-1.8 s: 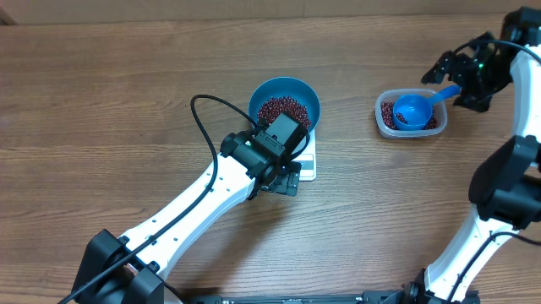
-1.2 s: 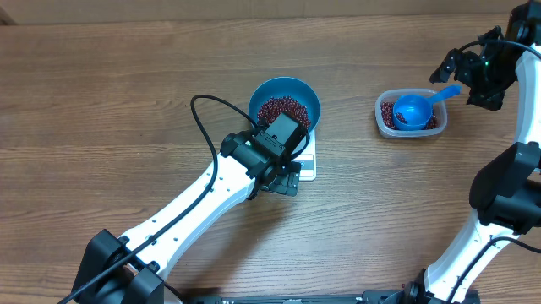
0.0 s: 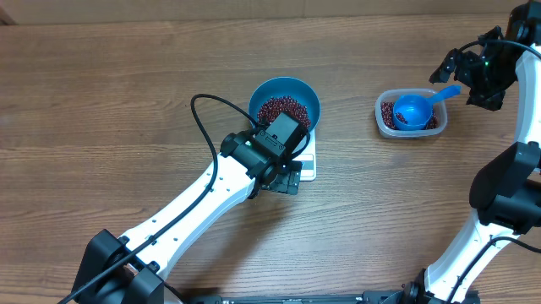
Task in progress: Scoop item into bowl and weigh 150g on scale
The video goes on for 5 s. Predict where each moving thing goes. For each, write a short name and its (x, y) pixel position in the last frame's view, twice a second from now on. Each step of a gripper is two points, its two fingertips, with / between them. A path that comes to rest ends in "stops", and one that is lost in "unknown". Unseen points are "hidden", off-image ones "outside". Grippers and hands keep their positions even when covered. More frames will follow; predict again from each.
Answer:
robot's right gripper: (433, 80)/(468, 100) (433, 80)/(468, 100) (433, 80)/(468, 100) (433, 80)/(468, 100) (433, 80)/(467, 100) (433, 81)/(467, 100) (433, 80)/(467, 100) (443, 51)/(487, 67) (474, 53)/(531, 67) (414, 71)/(464, 77) (387, 113)/(432, 120)

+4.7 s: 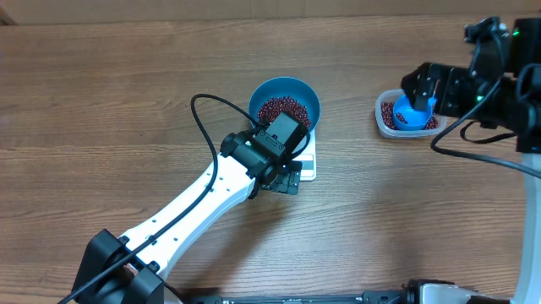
robot's right gripper: (405, 86)/(453, 92) (378, 129)/(421, 134) (336, 134)/(374, 129) (328, 145)/(364, 136) (335, 168)/(371, 157) (344, 175)/(381, 164) (351, 183)/(388, 174) (359, 190)/(397, 183) (368, 177)/(410, 168) (371, 176)/(414, 166) (371, 176)/(414, 166)

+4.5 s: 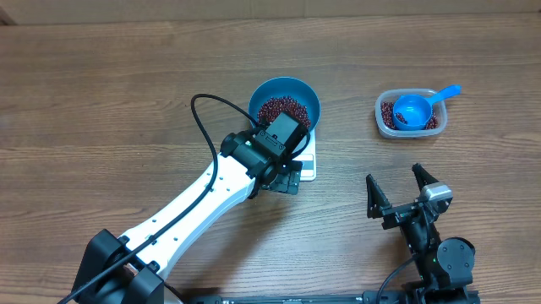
robot's left gripper: (246, 172)/(288, 179) (246, 172)/(288, 179) (246, 172)/(288, 179) (246, 172)/(288, 179) (246, 170)/(288, 177) (240, 164)/(285, 172) (243, 149)/(287, 155) (220, 141)/(262, 142) (183, 156)/(223, 153) (169, 174)/(208, 170) (151, 179)/(195, 176)

